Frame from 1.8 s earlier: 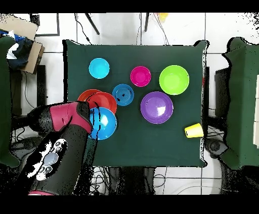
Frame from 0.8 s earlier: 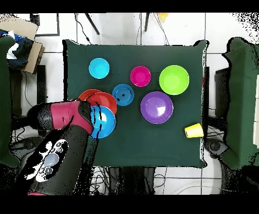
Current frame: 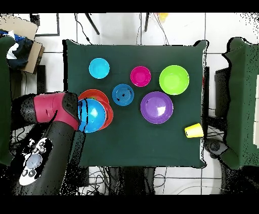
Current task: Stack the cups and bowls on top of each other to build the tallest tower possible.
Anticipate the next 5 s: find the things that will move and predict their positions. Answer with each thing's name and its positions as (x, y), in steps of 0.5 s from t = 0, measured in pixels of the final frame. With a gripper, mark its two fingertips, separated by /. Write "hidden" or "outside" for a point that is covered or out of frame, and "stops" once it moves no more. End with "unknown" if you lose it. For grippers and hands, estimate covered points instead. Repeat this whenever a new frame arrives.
large blue bowl: (88, 115) (85, 115) (84, 115) (87, 114) (92, 113) (93, 109) (89, 105) (84, 102) (82, 101) stops
red bowl: (97, 114) (91, 116) (91, 116) (90, 116) (93, 114) (96, 112) (94, 107) (92, 105) stops
gripper: (81, 100)/(81, 100) (78, 99)/(78, 99) (78, 99)/(78, 99) (81, 98)/(81, 98) (86, 96)/(86, 96) (88, 94)/(88, 94) (83, 89)/(83, 89) (76, 86)/(76, 86) (74, 85)/(74, 85) stops

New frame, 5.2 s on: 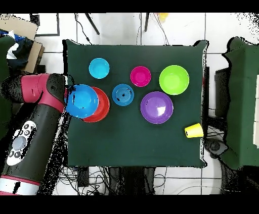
large blue bowl: (81, 101) (87, 101) (91, 102) (92, 103) (92, 103) (92, 103) (92, 103) (93, 103) (93, 103) (93, 103) (99, 101)
red bowl: (91, 105) (91, 105) (92, 105) (93, 106) (93, 106) (93, 106) (93, 106) (93, 107) (93, 107) (93, 107) (97, 104)
gripper: (74, 85)/(74, 85) (79, 84)/(79, 84) (84, 87)/(84, 87) (84, 87)/(84, 87) (84, 87)/(84, 87) (84, 87)/(84, 87) (85, 88)/(85, 88) (85, 88)/(85, 88) (85, 88)/(85, 88) (85, 87)/(86, 89) (84, 84)/(88, 91)

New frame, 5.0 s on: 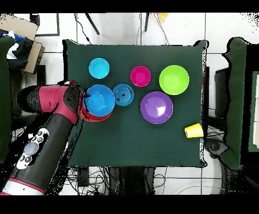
large blue bowl: (99, 101) (102, 96) (102, 97) stops
gripper: (84, 84)/(88, 91) (82, 83)/(87, 91) (82, 84)/(87, 91) (82, 83)/(87, 91) (81, 85)/(86, 92) (78, 91)/(83, 99) (79, 97)/(84, 105) (87, 100)/(91, 109) (99, 99)/(104, 108) (112, 100)/(117, 108) (122, 102)/(127, 110)

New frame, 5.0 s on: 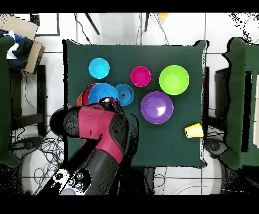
gripper: (122, 102)/(127, 110) (129, 103)/(133, 111) (135, 105)/(139, 113) (138, 110)/(143, 117) (136, 110)/(142, 117) (136, 110)/(141, 117) (136, 103)/(141, 110) (133, 96)/(138, 103) stops

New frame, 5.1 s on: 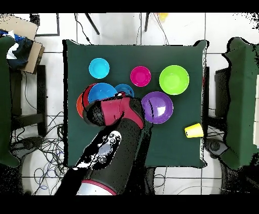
gripper: (133, 95)/(138, 101) (133, 88)/(138, 95) (133, 83)/(139, 89) (132, 79)/(138, 85) (132, 76)/(138, 82) (130, 74)/(136, 80) (128, 73)/(134, 79) (129, 76)/(134, 82) (129, 76)/(135, 81) (130, 72)/(136, 78) (131, 75)/(137, 81)

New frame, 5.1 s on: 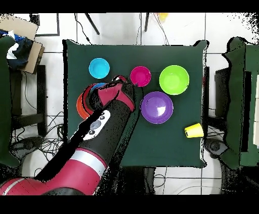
gripper: (131, 76)/(137, 81) (128, 71)/(134, 77) (125, 69)/(131, 75) (126, 74)/(132, 79) (126, 74)/(132, 80) (122, 72)/(127, 78) (117, 70)/(122, 76) (117, 71)/(122, 77) (118, 72)/(123, 78) stops

